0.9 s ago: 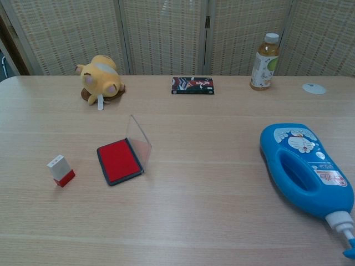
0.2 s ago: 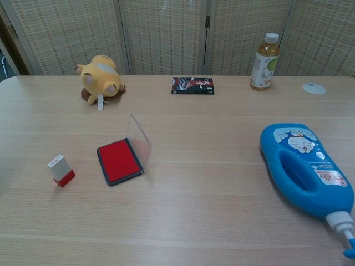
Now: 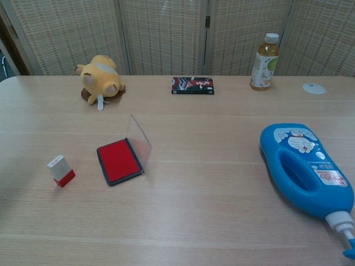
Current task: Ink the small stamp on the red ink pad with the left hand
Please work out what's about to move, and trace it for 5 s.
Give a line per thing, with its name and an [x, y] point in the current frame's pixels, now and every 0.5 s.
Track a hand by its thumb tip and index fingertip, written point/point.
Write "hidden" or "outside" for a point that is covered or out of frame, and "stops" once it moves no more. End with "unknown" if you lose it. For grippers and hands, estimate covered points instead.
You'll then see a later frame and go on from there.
small white and red stamp: [61, 171] [61, 171] [61, 171] [61, 171] [61, 171] [58, 173] [56, 175] [54, 173] [52, 170] [53, 161] [79, 152]
left robot hand: outside [13, 174]/[53, 140] [35, 176]/[69, 149] [42, 177]/[70, 155] [46, 176]/[70, 158] [47, 176]/[64, 162] [47, 175]/[60, 164] [45, 174]/[58, 163] [43, 171]/[49, 159] [46, 161]/[47, 150] [74, 151]/[72, 140]

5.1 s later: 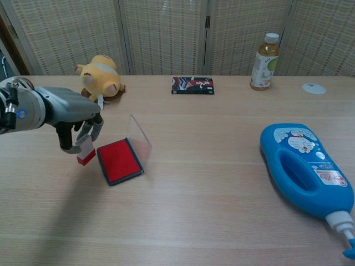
small white and red stamp: [85, 150] [105, 149] [112, 149] [113, 156] [113, 159] [108, 158] [89, 151] [74, 156] [69, 163] [73, 164] [79, 162]
left robot hand: [80, 149]/[79, 139] [100, 148]/[98, 138] [107, 149]/[104, 140] [108, 157]/[105, 147] [109, 160]/[106, 150] [104, 159]/[101, 149] [84, 151]/[81, 141] [67, 157]/[64, 147] [63, 164]/[60, 154] [64, 166]/[70, 150] [55, 155]/[71, 127]

